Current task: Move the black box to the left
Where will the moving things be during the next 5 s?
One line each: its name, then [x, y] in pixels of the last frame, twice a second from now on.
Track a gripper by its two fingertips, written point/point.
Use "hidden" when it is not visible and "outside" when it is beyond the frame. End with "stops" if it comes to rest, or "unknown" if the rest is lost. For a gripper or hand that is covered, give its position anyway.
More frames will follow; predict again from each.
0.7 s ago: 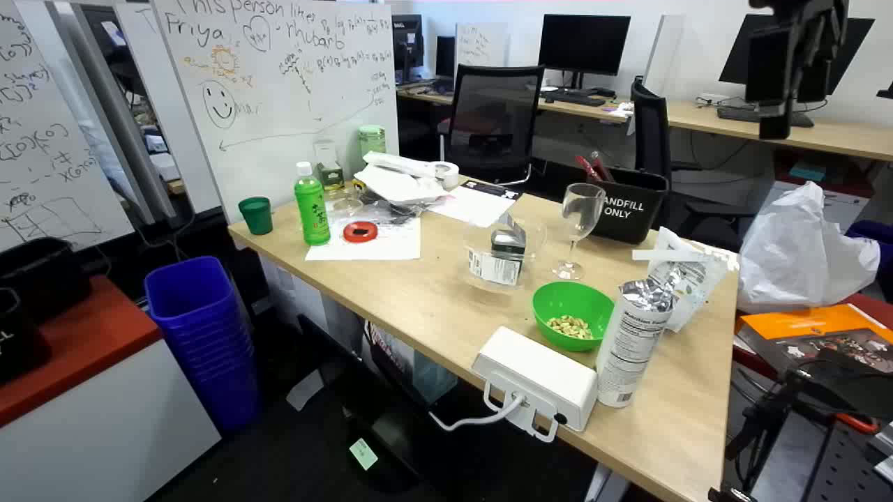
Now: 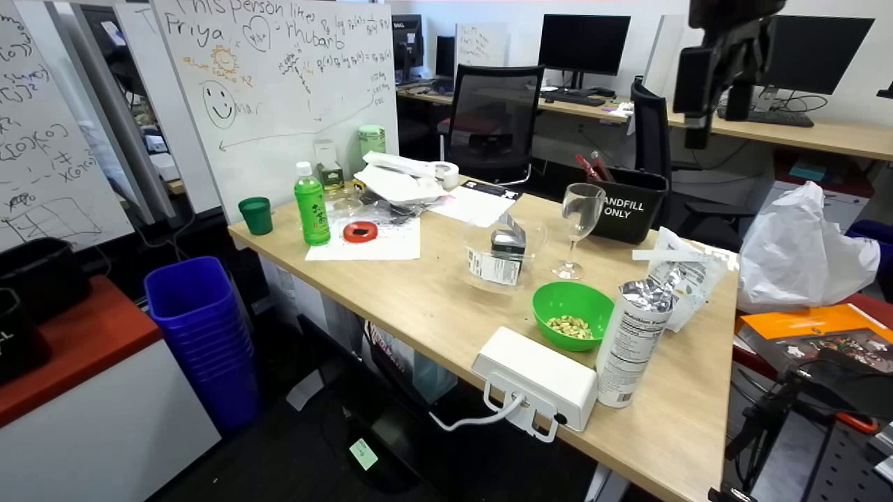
gripper: [729, 119]/[694, 145] [627, 140]/[585, 156] [615, 146]/[572, 162] [595, 145]/[551, 157] [558, 165]/[518, 183] [537, 198]/[502, 220] [527, 204]/[495, 227] [527, 200]/[497, 223] [525, 206]/[500, 225] [516, 218]/[508, 224] [515, 223]/[515, 223]

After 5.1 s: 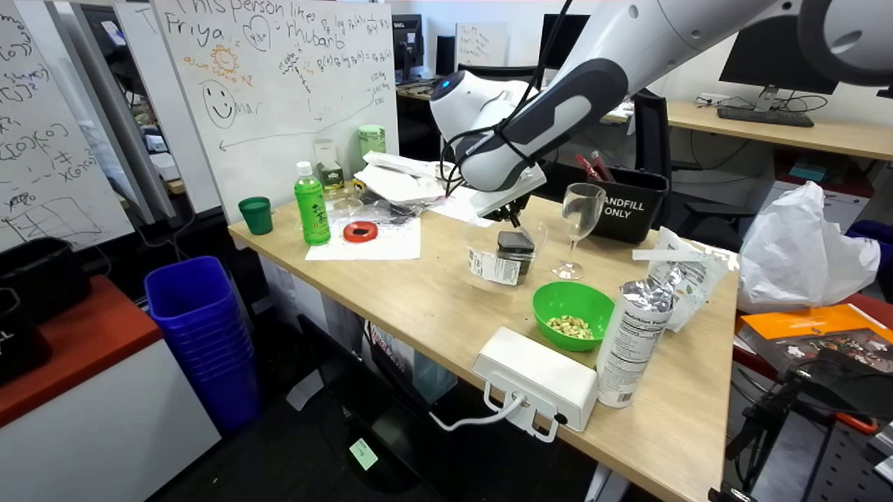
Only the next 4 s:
small black box: [515, 254] [507, 231] [499, 209] [487, 196] [472, 229] [470, 273] [467, 297] [468, 304] [474, 307]
gripper: [515, 222]/[515, 222] [513, 195]/[513, 195] [515, 171]/[515, 171] [511, 146]/[510, 146] [488, 181]/[488, 181] [484, 220]/[483, 220] [477, 252]/[476, 252] [480, 246]/[469, 252] [491, 233]/[461, 251]

